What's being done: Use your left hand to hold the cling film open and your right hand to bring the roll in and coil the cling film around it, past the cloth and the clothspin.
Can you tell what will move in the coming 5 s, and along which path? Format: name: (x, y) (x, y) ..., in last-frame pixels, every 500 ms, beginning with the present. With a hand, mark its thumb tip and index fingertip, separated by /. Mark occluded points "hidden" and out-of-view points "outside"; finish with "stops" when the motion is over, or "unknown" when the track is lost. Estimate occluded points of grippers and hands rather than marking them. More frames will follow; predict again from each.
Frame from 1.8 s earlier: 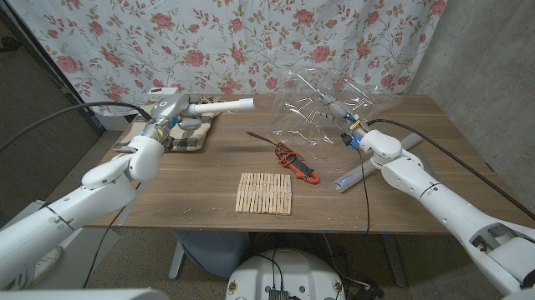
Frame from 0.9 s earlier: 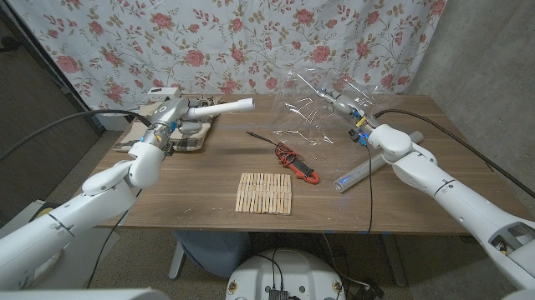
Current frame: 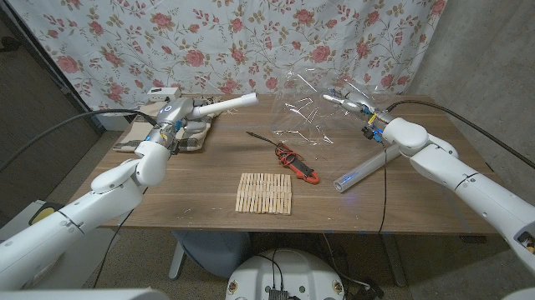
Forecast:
right robot hand: (324, 96)/(329, 90) (326, 100)/(332, 92) (328, 105)/(334, 94) (331, 108)/(338, 94) (335, 110)/(341, 95) (335, 114)/(340, 96) (336, 119)/(340, 99) (340, 123)/(344, 101) (344, 127)/(346, 103) (351, 130)/(350, 102) (357, 132)/(357, 102)

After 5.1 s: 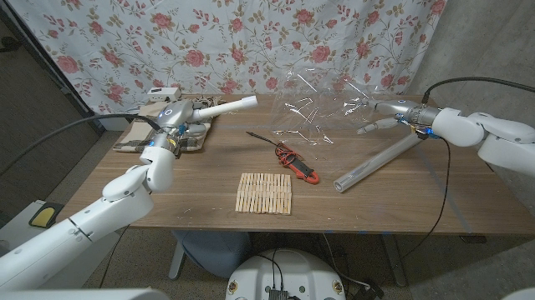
right robot hand: (358, 133)/(359, 103) (365, 136)/(365, 104) (373, 138)/(369, 107) (380, 140)/(372, 110) (388, 142)/(375, 112) (394, 144)/(379, 116) (400, 144)/(382, 119) (403, 145)/(384, 123) (406, 146)/(384, 127) (406, 147)/(385, 132) (405, 149)/(385, 137)

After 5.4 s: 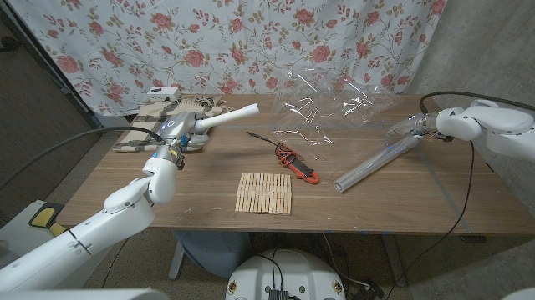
cling film roll: (380, 162) (380, 162) (380, 162) (380, 162) (380, 162) (380, 162) (380, 162) (381, 164) (385, 151) (383, 148) (375, 139)
right robot hand: (404, 151)/(385, 142) (402, 152)/(388, 144) (400, 153)/(387, 145) (398, 154)/(385, 145) (398, 155)/(385, 146) (400, 156)/(387, 147) (400, 156)/(387, 147) (402, 159)/(388, 148) (403, 162)/(392, 145) (396, 161)/(390, 142) (384, 152)/(386, 135)

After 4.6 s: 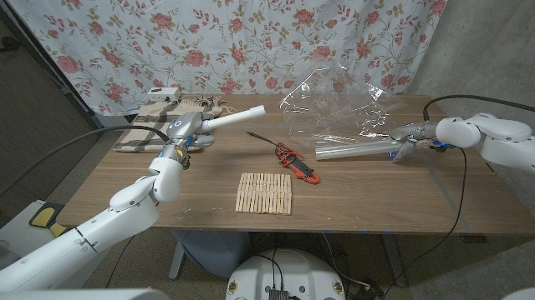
white tube: (226, 120) (226, 119) (227, 118) (228, 116) (230, 114) (232, 112) (240, 112) (250, 115) (259, 120) (267, 123) (273, 122)
cling film roll: (382, 148) (373, 137) (367, 128) (362, 120) (356, 112) (350, 103) (342, 99) (337, 94) (333, 91) (329, 88) (325, 88)
loose clear film sheet: (338, 106) (334, 103) (331, 100) (328, 98) (327, 97) (325, 96) (323, 96) (321, 96) (319, 97) stops
left robot hand: (214, 139)/(205, 127) (214, 139)/(205, 127) (214, 138)/(205, 126) (215, 136)/(206, 124) (218, 134)/(208, 122) (220, 132)/(211, 120) (229, 130)/(221, 118) (238, 132)/(231, 119) (247, 135)/(241, 122) (255, 137)/(249, 124) (260, 137)/(255, 124)
right robot hand: (395, 161)/(390, 142) (381, 150)/(385, 133) (373, 140)/(381, 124) (368, 131)/(377, 116) (362, 124)/(373, 109) (357, 117)/(368, 101) (350, 111)/(362, 95) (346, 107)/(358, 91) (343, 104)/(355, 87) (341, 102)/(353, 85) (338, 102)/(350, 84)

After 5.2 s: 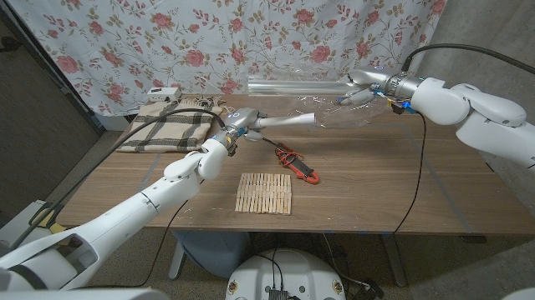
white tube: (275, 122) (280, 120) (285, 118) (289, 118) (288, 117) (283, 113) (280, 108) (280, 106) (279, 103) (277, 101) (275, 99)
cling film roll: (324, 88) (317, 88) (313, 89) (311, 90) (313, 95) (317, 105) (321, 118) (323, 130) (325, 138) (330, 144) (332, 144)
left robot hand: (262, 137)/(257, 124) (267, 136)/(263, 123) (272, 136)/(267, 122) (277, 135)/(272, 122) (276, 135)/(271, 122) (272, 132)/(265, 120) (269, 128)/(262, 116) (268, 126)/(261, 115) (267, 125)/(260, 114) stops
right robot hand: (337, 102)/(349, 84) (332, 102)/(344, 84) (329, 102)/(341, 83) (327, 101)/(339, 83) (328, 105)/(340, 87) (331, 113)/(342, 95) (335, 124)/(340, 106) (335, 133)/(337, 116) (336, 141)/(337, 124) (342, 146)/(338, 131) (343, 148)/(339, 133)

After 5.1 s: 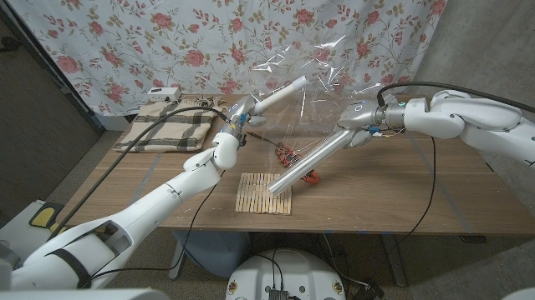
white tube: (274, 98) (279, 103) (284, 106) (285, 102) (287, 99) (288, 95) (287, 94) (287, 94) (289, 93) (292, 89) (293, 87)
cling film roll: (333, 144) (339, 136) (344, 131) (345, 133) (345, 136) (343, 137) (344, 131) (346, 126) (343, 124) (344, 120) (344, 118)
loose clear film sheet: (309, 98) (310, 100) (310, 101) (311, 100) (311, 99) (313, 97) (313, 95) (313, 92) (312, 89) (312, 86) (312, 83)
pack of wooden clothespins: (264, 193) (264, 193) (264, 193) (264, 193) (264, 193) (263, 193) (267, 186) (268, 179) stops
left robot hand: (265, 121)/(257, 111) (268, 124)/(262, 113) (271, 125)/(265, 114) (273, 123)/(267, 111) (275, 120)/(269, 109) (277, 118)/(269, 107) (276, 118)/(269, 106) (276, 119)/(268, 107) (278, 118)/(271, 105) (280, 115)/(273, 103) (282, 113)/(274, 101)
right robot hand: (344, 148)/(339, 133) (350, 140)/(343, 126) (355, 134)/(346, 122) (354, 137)/(346, 125) (353, 140)/(345, 128) (353, 140)/(345, 128) (355, 135)/(345, 122) (356, 130)/(346, 118) (353, 129)/(344, 117) (354, 126)/(344, 113) (354, 124)/(344, 110)

